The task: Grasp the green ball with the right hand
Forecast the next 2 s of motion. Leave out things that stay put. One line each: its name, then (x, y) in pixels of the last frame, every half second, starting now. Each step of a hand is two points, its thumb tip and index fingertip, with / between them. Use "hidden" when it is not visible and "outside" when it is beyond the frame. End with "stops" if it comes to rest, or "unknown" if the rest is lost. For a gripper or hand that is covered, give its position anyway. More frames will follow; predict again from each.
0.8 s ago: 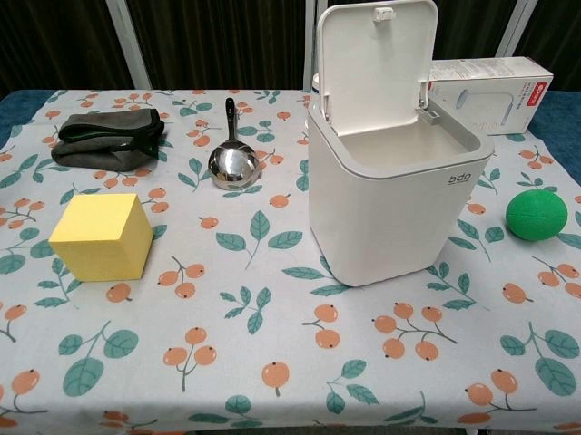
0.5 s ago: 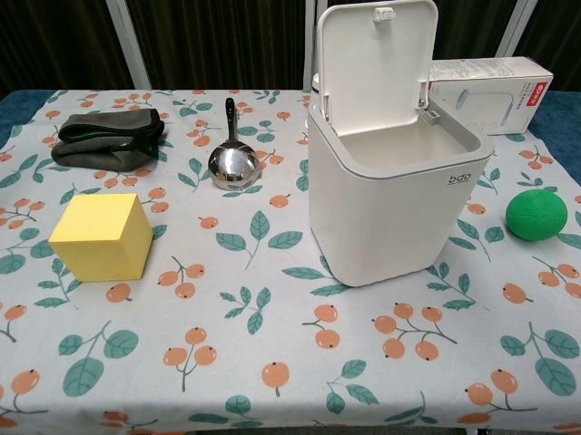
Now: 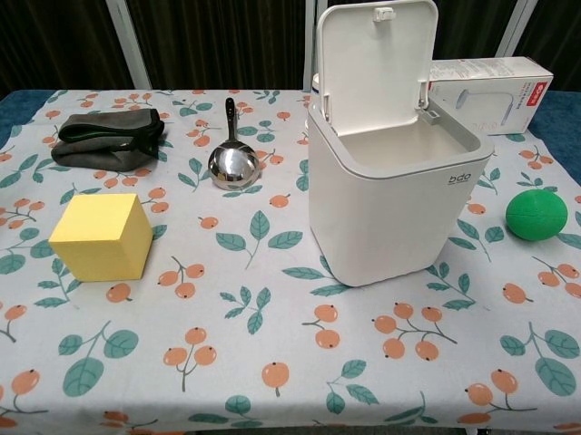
green ball: (536, 215) (536, 215) (536, 215) (567, 140) (530, 61)
right robot hand: outside (568, 236)/(509, 151) (553, 241)/(507, 185) outside (529, 90)/(510, 27)

